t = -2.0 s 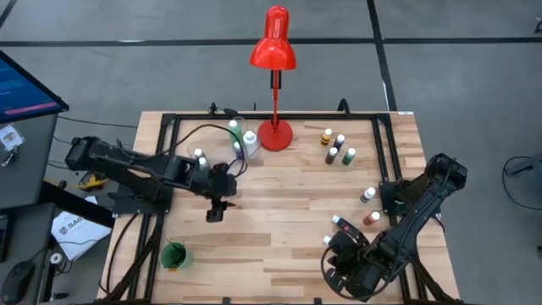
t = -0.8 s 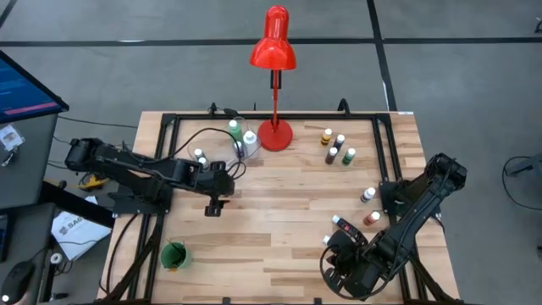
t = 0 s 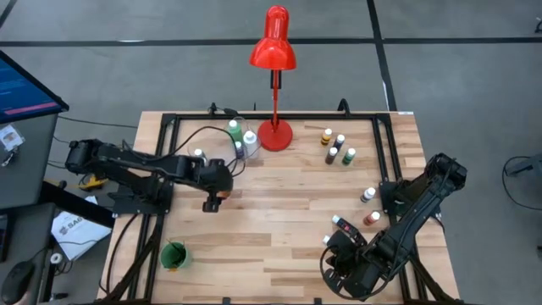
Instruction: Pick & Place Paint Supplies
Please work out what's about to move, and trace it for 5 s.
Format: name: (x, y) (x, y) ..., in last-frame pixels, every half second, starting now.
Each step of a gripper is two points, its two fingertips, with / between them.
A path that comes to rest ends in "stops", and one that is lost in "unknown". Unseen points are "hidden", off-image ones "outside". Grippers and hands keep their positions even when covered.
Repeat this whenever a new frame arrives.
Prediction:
orange paint bottle with white cap: (228, 193) (228, 193) (230, 191) (239, 180) (238, 166) (236, 152) (238, 144) (246, 147) stops
robot's left gripper: (228, 182)/(226, 197) (227, 184)/(225, 197) (227, 187)/(227, 194) (236, 174)/(238, 180) (215, 149)/(212, 154) (212, 131)/(206, 136) (240, 142)/(233, 144) stops
robot's right gripper: (327, 261)/(327, 261) (327, 261)/(327, 261) (327, 261)/(327, 261) (311, 242)/(312, 240) (257, 201)/(264, 186) (244, 159)/(252, 141) (244, 158)/(250, 138) (245, 158)/(251, 135) (243, 160)/(248, 137) (243, 155)/(246, 139) (245, 155)/(247, 142)

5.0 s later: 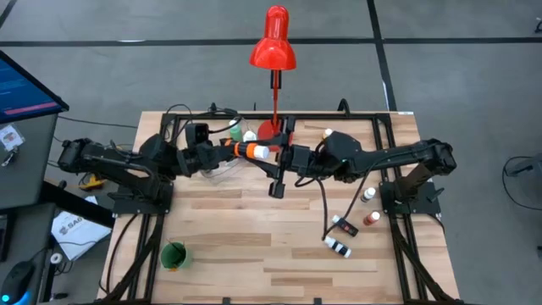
orange paint bottle with white cap: (246, 150) (264, 170) (283, 197) hidden hidden hidden hidden (246, 212) stops
robot's left gripper: (243, 145)/(234, 148) (249, 170)/(240, 176) (251, 166)/(247, 176) (259, 190)/(258, 202) (247, 188)/(246, 200) (237, 184)/(236, 196) (237, 188)/(236, 201) (250, 199)/(247, 212) (251, 204)/(248, 217) stops
robot's right gripper: (245, 155)/(247, 142) (267, 161)/(268, 149) (281, 202)/(282, 193) (273, 218)/(274, 209) (247, 224)/(247, 216) (245, 218)/(246, 209) (252, 216)/(252, 201) (275, 216)/(276, 200) (280, 222)/(280, 206) stops

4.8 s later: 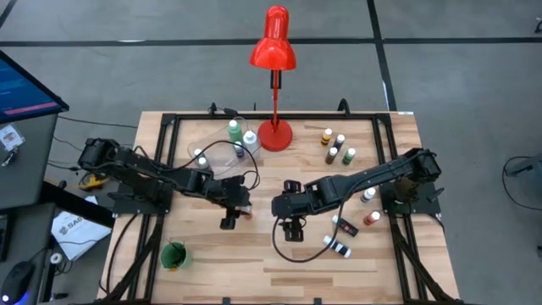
orange paint bottle with white cap: (246, 212) (248, 210) (231, 152) (228, 148) (224, 144) stops
robot's left gripper: (251, 206)/(249, 214) (250, 205)/(250, 210) (228, 147)/(231, 152) (217, 130)/(222, 134) (223, 131)/(227, 135) (223, 138)/(227, 141) (223, 136)/(226, 139) (223, 136)/(227, 140) (222, 134)/(230, 140) (221, 126)/(229, 134) (223, 135)/(229, 145)
robot's right gripper: (279, 224)/(280, 208) (281, 225)/(281, 209) (283, 227)/(283, 211) (282, 227)/(283, 211) (282, 227)/(283, 211) (282, 227)/(283, 211) (281, 225)/(283, 209) (281, 225)/(283, 209) (281, 225)/(283, 209) (296, 221)/(301, 206) (336, 231)/(343, 218)

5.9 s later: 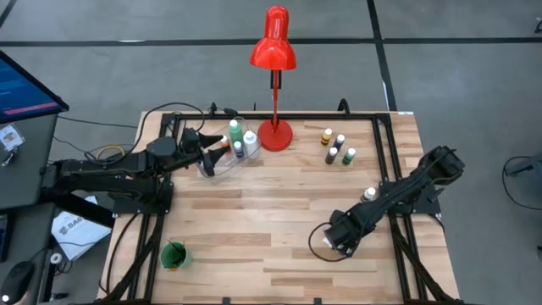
black paint bottle with white cap: hidden hidden (318, 218) (290, 208) (279, 211) (278, 210) (278, 209) (278, 208) (277, 207) (259, 175) (235, 154)
robot's left gripper: (224, 137)/(230, 146) (224, 137)/(230, 146) (235, 158)/(236, 169) (259, 186)/(256, 198) (268, 197)/(264, 210) (268, 201)/(264, 213) (271, 200)/(267, 213) (270, 203)/(268, 211) (270, 203)/(268, 208) (260, 170)/(261, 175) (226, 153)/(229, 158)
robot's right gripper: (350, 241)/(356, 228) (348, 236)/(352, 230) (323, 229)/(325, 223) (295, 220)/(297, 213) (284, 222)/(286, 214) (283, 221)/(284, 213) (283, 221)/(285, 213) (283, 221)/(284, 212) (283, 222)/(284, 213) (294, 218)/(297, 203) (297, 217)/(301, 201)

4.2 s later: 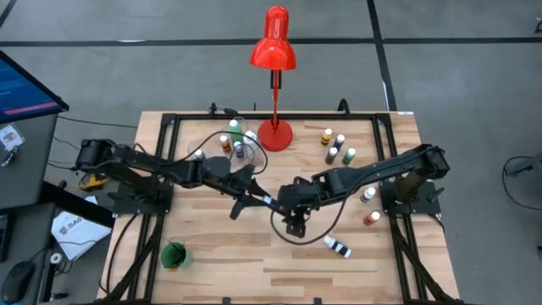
black paint bottle with white cap: (277, 206) (246, 154) (228, 154) (224, 150) hidden hidden hidden (215, 147) stops
robot's left gripper: (270, 198)/(269, 203) (241, 153)/(243, 158) (220, 151)/(224, 155) (220, 150)/(224, 154) (224, 151)/(228, 154) (224, 146)/(228, 150) (218, 150)/(222, 154) (210, 145)/(214, 149) (211, 145)/(215, 149) (213, 143)/(218, 148) (212, 139)/(217, 146)
robot's right gripper: (283, 222)/(286, 208) (297, 214)/(301, 199) (298, 220)/(302, 205) stops

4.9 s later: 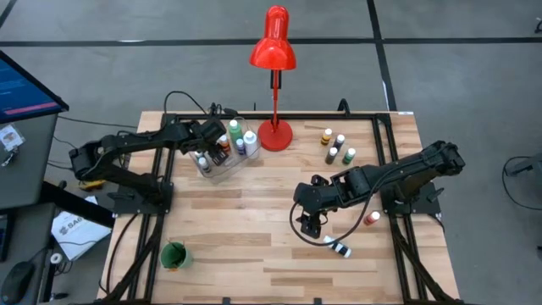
white paint bottle with black label: (337, 247) (337, 247) (337, 247) (337, 247) (337, 247) (332, 245) (320, 241) (291, 218) (278, 202) stops
robot's left gripper: (212, 139)/(217, 146) (212, 135)/(218, 142) (210, 126)/(217, 133) (215, 131)/(221, 137) (215, 130)/(221, 137) (215, 130)/(221, 137) (227, 146)/(230, 153) (245, 176)/(243, 186) (261, 186)/(257, 200) (270, 193)/(266, 207) (271, 194)/(268, 205)
robot's right gripper: (297, 220)/(301, 205) (305, 216)/(312, 203) (342, 251)/(349, 237) (344, 256)/(351, 243) (342, 256)/(349, 244) (344, 256)/(349, 246) (330, 255)/(332, 248) (288, 219)/(290, 212) (283, 212)/(285, 205) stops

